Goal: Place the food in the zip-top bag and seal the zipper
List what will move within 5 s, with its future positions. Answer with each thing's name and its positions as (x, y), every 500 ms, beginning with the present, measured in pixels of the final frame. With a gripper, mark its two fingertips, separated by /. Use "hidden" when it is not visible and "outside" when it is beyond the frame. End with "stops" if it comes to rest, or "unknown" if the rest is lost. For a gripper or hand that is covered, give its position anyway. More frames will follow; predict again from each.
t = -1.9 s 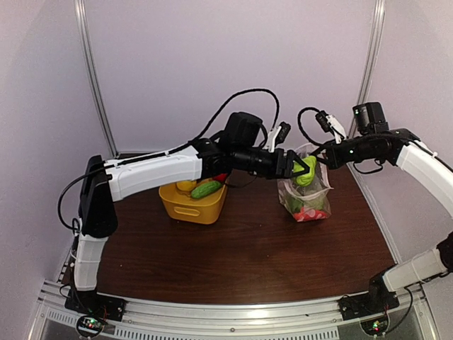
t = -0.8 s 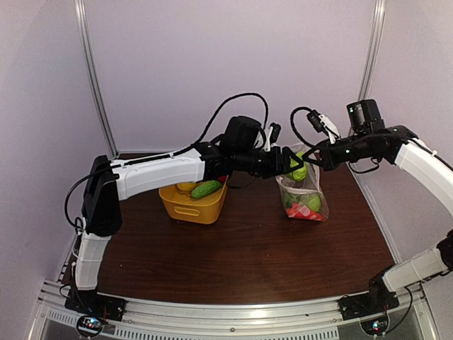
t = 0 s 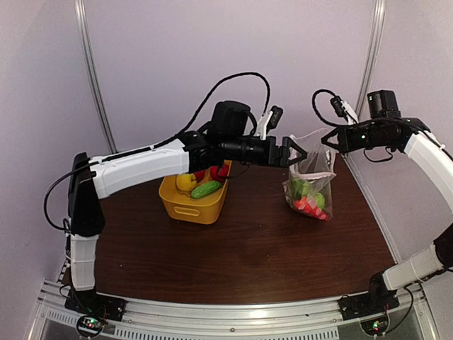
clear zip-top bag: (311, 178) (325, 172) (319, 185) (318, 194) (318, 196) (318, 197) (318, 197) (318, 197) (319, 186) (312, 187) (308, 185)
light green toy pear: (302, 188) (322, 181) (313, 192) (310, 199) (309, 201) (309, 201) (309, 201) (309, 201) (312, 195) (303, 198) (302, 198)
yellow toy fruit: (186, 181) (186, 181) (186, 181) (186, 181) (187, 180) (189, 180) (189, 180) (187, 161) (260, 170) (292, 175) (308, 176)
robot's left gripper: (286, 156)/(306, 156) (220, 153)/(240, 159) (186, 159)/(207, 168) (180, 170)/(198, 177) (179, 178)/(196, 185) (181, 174)/(199, 180) (185, 174)/(200, 178) (180, 153)/(196, 157) (258, 163)/(271, 171) (289, 169)/(299, 171) (304, 164)/(315, 165)
robot's right gripper: (324, 141)/(324, 141) (326, 143)/(327, 143) (316, 171)/(316, 170) (320, 181)/(320, 181) (320, 180)/(320, 180) (320, 181)/(320, 181) (320, 181)/(320, 181) (321, 180)/(321, 180) (324, 156)/(324, 156) (315, 156)/(315, 156) (315, 153)/(315, 153)

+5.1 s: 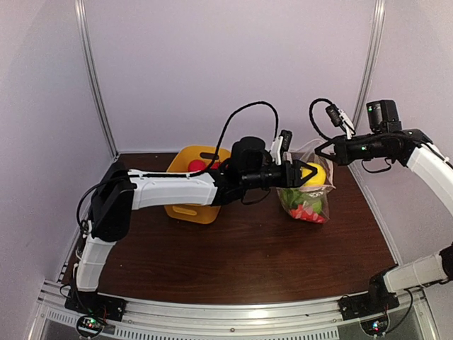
clear zip-top bag: (306, 184) (313, 188) (310, 197) (310, 196) (311, 195) (313, 190) (311, 171) (312, 169) (307, 187) (307, 185) (309, 192)
light green toy pear: (302, 198) (306, 198) (306, 206) (306, 208) (306, 208) (308, 201) (304, 181) (306, 180) (304, 181) (305, 183) (306, 185)
yellow toy fruit: (312, 176) (309, 186) (302, 201) (300, 203) (301, 204) (304, 197) (307, 178) (305, 178) (297, 193) (298, 194) (297, 199)
robot's left gripper: (304, 171)/(315, 171) (298, 174)/(318, 174) (284, 148)/(304, 148) (280, 196)/(290, 194) (287, 189)/(291, 188) (290, 171)/(290, 171) (299, 165)/(300, 165) (298, 145)/(298, 145) (285, 176)/(296, 176) (211, 140)/(232, 141) (193, 169)/(214, 176)
robot's right gripper: (316, 152)/(316, 152) (318, 155)/(318, 155) (320, 159)/(320, 159) (319, 160)/(319, 160) (321, 163)/(321, 163) (331, 148)/(331, 148) (330, 145)/(331, 145) (335, 129)/(335, 129) (318, 165)/(318, 165) (316, 158)/(317, 158) (321, 172)/(321, 172)

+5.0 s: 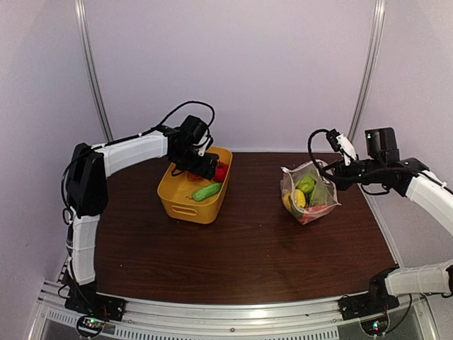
clear zip-top bag: (309, 192) (308, 194) (307, 193) (306, 191) (305, 188) (305, 185) (303, 187) (302, 193) (299, 190) (293, 185) (291, 188)
light green toy pear: (306, 186) (305, 186) (305, 186) (305, 184) (304, 183) (304, 183) (302, 186) (298, 189) (295, 189) (293, 188) (291, 192)
yellow toy fruit: (297, 199) (296, 200) (296, 200) (295, 200) (295, 199) (296, 196) (295, 198) (291, 204) (288, 202) (283, 199) (280, 200)
green toy cucumber: (207, 191) (207, 191) (205, 185) (206, 166) (233, 151) (273, 168) (285, 192) (290, 186) (288, 177) (289, 171) (288, 176)
robot's left gripper: (193, 169)/(214, 176) (192, 184)/(208, 195) (198, 193)/(205, 199) (191, 160)/(199, 164) (221, 155)/(227, 157) (270, 181)/(275, 182) (281, 203)/(287, 201) (290, 204)/(295, 196) (285, 185)/(291, 178) (290, 182)/(295, 175) (290, 178)/(298, 165)
robot's right gripper: (321, 172)/(321, 172) (319, 175)/(319, 175) (316, 174)/(316, 174) (318, 167)/(318, 167) (313, 165)/(313, 165) (311, 159)/(311, 159) (307, 156)/(307, 156) (299, 170)/(299, 170) (302, 154)/(302, 154) (293, 149)/(293, 149) (292, 152)/(292, 152)

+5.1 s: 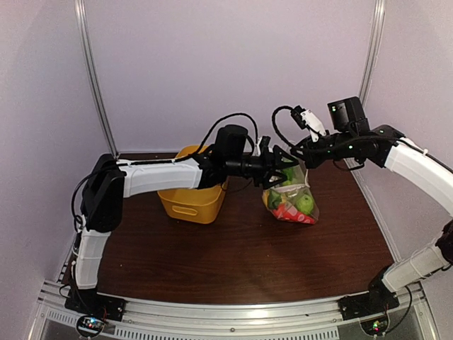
clear zip-top bag: (291, 188) (298, 178) (318, 159) (312, 185) (311, 187) (311, 188) (311, 188) (311, 188) (311, 187) (311, 186) (308, 185)
light green toy pear: (291, 193) (295, 184) (308, 168) (314, 183) (314, 185) (314, 186) (314, 186) (314, 185) (314, 184) stops
yellow toy fruit: (280, 200) (286, 194) (307, 180) (304, 193) (304, 194) (304, 194) (304, 194) (304, 194) (303, 194) (302, 193) (296, 194)
green toy cucumber: (287, 177) (303, 188) (323, 172) (320, 189) (320, 191) (320, 191) (320, 191) (319, 191) (319, 191) stops
pinkish-red toy apple: hidden hidden (197, 170) (197, 171) (197, 170) (197, 170) (197, 169) (214, 162) (240, 151) (268, 146) (300, 172)
robot's left gripper: (287, 178)/(298, 163) (280, 168)/(298, 157) (224, 140)/(246, 143) (201, 167)/(222, 173) (190, 166)/(210, 171) (191, 164)/(209, 167) (188, 166)/(205, 169) (191, 165)/(205, 168) (189, 146)/(204, 148) (262, 144)/(275, 146) (291, 171)/(301, 171)
robot's right gripper: (292, 152)/(292, 152) (307, 139)/(307, 139) (332, 122)/(332, 122) (307, 160)/(307, 160) (307, 167)/(307, 167) (307, 168)/(307, 168) (307, 169)/(308, 169) (308, 168)/(308, 168) (308, 168)/(308, 168) (307, 161)/(308, 161) (305, 156)/(305, 155)

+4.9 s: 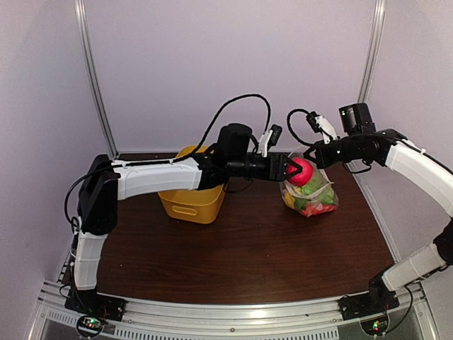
clear zip-top bag: (309, 186) (304, 182) (301, 186) (300, 184) (300, 183) (304, 181) (315, 172) (322, 175) (325, 183) stops
light green toy pear: (311, 182) (305, 185) (302, 188) (302, 187) (302, 186) (305, 183) (317, 174) (329, 176) (339, 181) stops
yellow toy fruit: (297, 193) (290, 195) (287, 196) hidden hidden hidden (299, 188) hidden hidden hidden hidden
green toy cucumber: (315, 191) (315, 195) (314, 200) (314, 203) (314, 202) (317, 199) (324, 189) (332, 191) (338, 197) stops
pinkish-red toy apple: (299, 172) (306, 174) (301, 182) (294, 194) (294, 195) (298, 190) (311, 178) (316, 180) (316, 187) stops
robot's left gripper: (290, 169)/(300, 170) (296, 173)/(307, 172) (291, 179)/(311, 177) (276, 155)/(295, 154) (272, 186)/(281, 186) (289, 169)/(289, 169) (291, 167)/(304, 167) (210, 146)/(229, 144) (205, 168)/(224, 168) (209, 171)/(225, 170) (206, 170)/(216, 169)
robot's right gripper: (305, 156)/(305, 155) (303, 154)/(303, 154) (304, 154)/(304, 154) (305, 151)/(306, 151) (305, 153)/(305, 153) (323, 131)/(324, 131) (331, 135)/(331, 135) (324, 145)/(324, 145) (318, 152)/(318, 152) stops

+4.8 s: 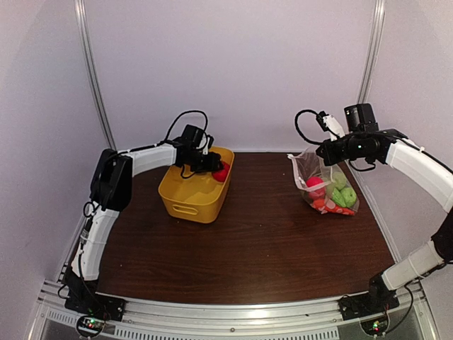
clear zip-top bag: (324, 183) (323, 183) (322, 183) (322, 183) (322, 183) (315, 184) (304, 185) (299, 187) (297, 190) (298, 200) (299, 203)
light green toy pear: (338, 181) (337, 182) (336, 182) (336, 182) (336, 182) (326, 186) (312, 191) (307, 194) (291, 195) (282, 204) (280, 209)
yellow toy fruit: hidden hidden hidden hidden hidden hidden hidden hidden (270, 215) (278, 226) (280, 230)
green toy cucumber: (338, 197) (337, 197) (336, 198) (336, 198) (336, 198) (328, 200) (317, 203) (312, 206) (307, 209) hidden hidden
pinkish-red toy apple: (315, 188) (315, 188) (314, 188) (314, 188) (313, 188) (305, 188) (294, 192) (289, 195) (284, 199) (291, 212) (293, 218)
red toy tomato: (221, 171) (220, 173) (217, 172) (217, 170) (215, 153) (257, 153) (297, 170) (300, 185) (303, 191) (312, 199) (315, 203)
robot's left gripper: (212, 169)/(222, 168) (199, 153)/(209, 152) (205, 154)/(224, 155) (206, 172)/(225, 173) (200, 171)/(217, 172) (246, 139)/(262, 141) (294, 172)/(308, 173) (291, 178)/(310, 177) (268, 141)/(288, 145) (257, 177)/(262, 201) (273, 179)/(275, 199)
robot's right gripper: (317, 152)/(318, 152) (317, 154)/(317, 154) (316, 154)/(317, 154) (317, 154)/(317, 154) (317, 154)/(317, 154) (313, 153)/(313, 153) (304, 149)/(305, 149) (301, 154)/(301, 154) (302, 147)/(302, 147) (305, 156)/(305, 156) (302, 160)/(302, 160)

